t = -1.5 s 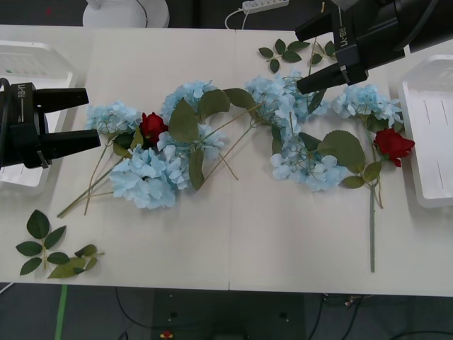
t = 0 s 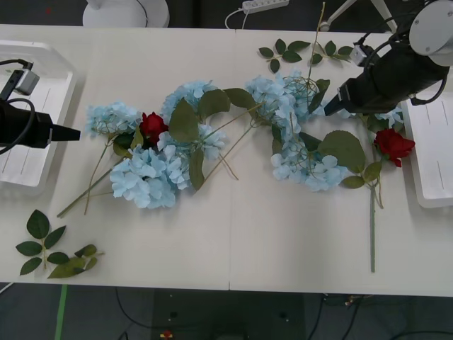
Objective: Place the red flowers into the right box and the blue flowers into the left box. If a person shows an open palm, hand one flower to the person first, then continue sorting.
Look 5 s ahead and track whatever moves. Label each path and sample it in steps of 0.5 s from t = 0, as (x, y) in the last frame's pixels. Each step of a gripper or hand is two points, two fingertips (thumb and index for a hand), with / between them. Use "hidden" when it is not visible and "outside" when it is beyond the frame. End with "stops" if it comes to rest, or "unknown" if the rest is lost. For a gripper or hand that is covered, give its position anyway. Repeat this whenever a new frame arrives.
blue hydrangea: (113, 135) (113, 135) (113, 135) (113, 135) (113, 135) (111, 133) (106, 128) (70, 89) (19, 42) hidden (10, 96)
blue hydrangea: (369, 122) (369, 122) (369, 122) (368, 122) (365, 122) (361, 120) (353, 109) (348, 61) (340, 28) (277, 28) (202, 33)
red rose: (379, 181) (379, 182) (379, 183) (380, 185) (380, 188) (376, 188) (368, 187) stops
blue hydrangea with broad leaves: (314, 159) (314, 159) (314, 159) (314, 159) (314, 159) (314, 159) (311, 156) (304, 153) (304, 159) stops
robot's left gripper: (77, 135)/(52, 129) (90, 143)/(63, 133) (113, 157)/(87, 145) (116, 161)/(90, 146) (115, 159)/(89, 142) (105, 152)/(96, 147) (100, 147)/(100, 147) (71, 112)/(70, 111) outside outside outside
robot's right gripper: (328, 111)/(362, 112) (334, 112)/(368, 118) (347, 123)/(381, 129) (339, 126)/(373, 133) (339, 135)/(371, 141) (352, 138)/(358, 139) (348, 135)/(349, 135) (352, 76)/(352, 76) outside outside outside

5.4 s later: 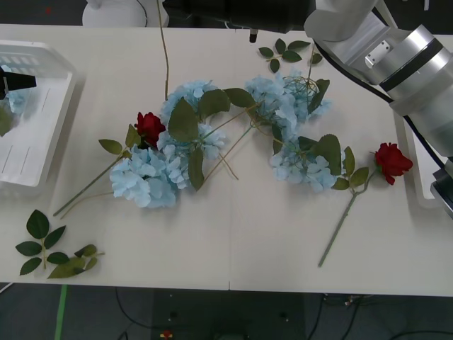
blue hydrangea: (163, 35) (160, 35) (158, 35) (157, 35) (156, 34) (156, 34) (156, 34) (131, 21) hidden hidden hidden
robot's left gripper: (31, 81)/outside (48, 126)/(27, 124) (101, 112)/(81, 109) (164, 89)/(142, 91) (199, 73)/(174, 77) (198, 69)/(180, 73) (190, 70)/(189, 70) (184, 65)/(184, 65) (83, 60)/(82, 60) outside outside
robot's right gripper: outside outside outside outside outside outside outside outside (116, 7)/outside (177, 40)/(215, 60) (298, 108)/(341, 135)

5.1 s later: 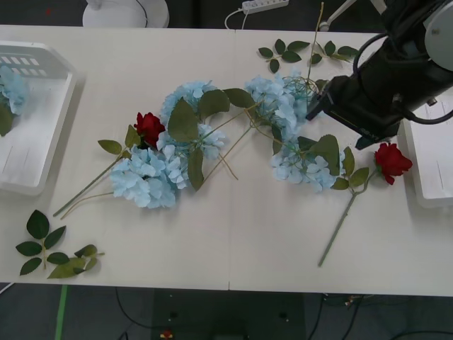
red rose: (368, 187) (368, 187) (368, 187) (368, 187) (368, 187) (368, 187) (369, 184) (356, 183) (382, 144) (419, 96) hidden
red rose: (120, 153) (120, 153) (120, 153) (120, 153) (120, 153) (120, 153) (120, 153) (119, 146) (104, 102) (87, 50) (118, 33)
robot's left gripper: outside outside outside (60, 145)/(19, 134) (114, 171)/(83, 152) (121, 179)/(95, 162) (121, 170)/(106, 160) (115, 160)/(114, 160) (95, 122)/(94, 121) (92, 53)/(91, 54) (109, 31)/(108, 32)
robot's right gripper: (314, 118)/(358, 144) (352, 161)/(394, 186) (360, 170)/(401, 190) (351, 189)/(388, 205) (338, 193)/(372, 210) (338, 190)/(373, 205) (359, 189)/(368, 194) (356, 185)/(358, 186) (329, 148)/(330, 149) (408, 82)/(409, 83) outside

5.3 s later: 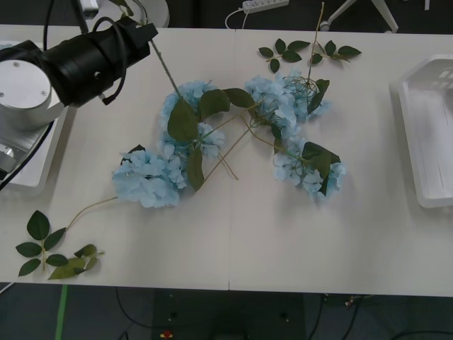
red rose: (144, 28) (214, 33) (285, 37) (288, 37) (289, 37) (289, 37) (289, 37) (289, 37) (289, 37) (300, 34) (361, 27)
robot's left gripper: (154, 27)/(153, 28) (249, 14)/(248, 14) (288, 19)/(286, 19) (294, 17)/(293, 18) (295, 16)/(293, 17) (295, 16)/(294, 16) (295, 16)/(294, 16) (295, 15)/(294, 16) (296, 15)/(293, 16) (313, 6)/(280, 23) (314, 5)/(279, 24)
robot's right gripper: outside outside (435, 93)/outside (433, 58)/outside (380, 102)/(389, 81) (337, 105)/(347, 86) (307, 115)/(316, 99) (304, 109)/(305, 108) (304, 109)/(305, 107) (305, 109)/(306, 108) (371, 115)/(373, 114)

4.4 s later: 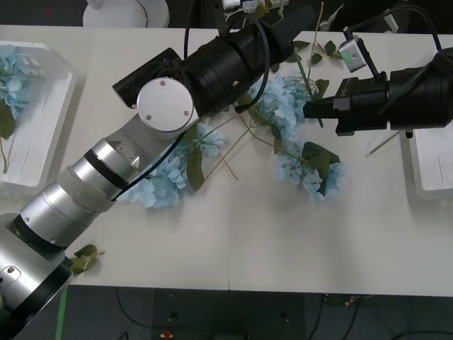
red rose: (287, 35) (349, 29) (403, 20) (435, 21) (446, 34) hidden hidden hidden hidden hidden hidden
human hand: outside outside outside (263, 7)/(287, 37) (242, 16)/(276, 60) (275, 13)/(306, 56) (308, 9)/(337, 52) outside outside outside outside
robot's left gripper: (309, 8)/(282, 22) (314, 5)/(279, 24) outside/(270, 17) (219, 25)/(194, 28) (154, 103)/(131, 87) (115, 169)/(94, 146) (109, 203)/(91, 174) (107, 209)/(92, 178) stops
robot's right gripper: (304, 109)/(305, 108) (346, 118)/(347, 117) outside outside outside outside outside outside (397, 7)/(399, 6) outside (343, 9)/outside

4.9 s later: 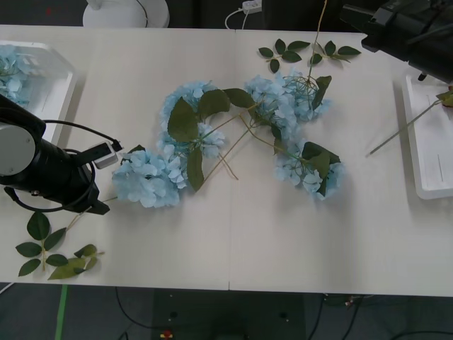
blue hydrangea: (306, 88) (306, 88) (306, 88) (306, 88) (306, 88) (306, 88) (305, 90) (303, 93) (301, 96) (317, 69) (345, 21)
robot's left gripper: (106, 208)/(90, 177) (106, 208)/(90, 177) (105, 208)/(90, 177) (105, 208)/(90, 177) (105, 208)/(90, 177) (105, 208)/(90, 177) (104, 212)/(89, 181) (110, 222)/(97, 190) (103, 225)/(89, 194) (103, 219)/(94, 194) (98, 202)/(98, 201)
robot's right gripper: (345, 7)/outside outside outside/(379, 27) (386, 17)/(376, 59) (346, 58)/(330, 87) (330, 60)/(312, 86) (313, 54)/(296, 80) (295, 71)/(288, 82) (285, 81)/(285, 82) (321, 62)/(320, 63) (354, 15)/(354, 16)

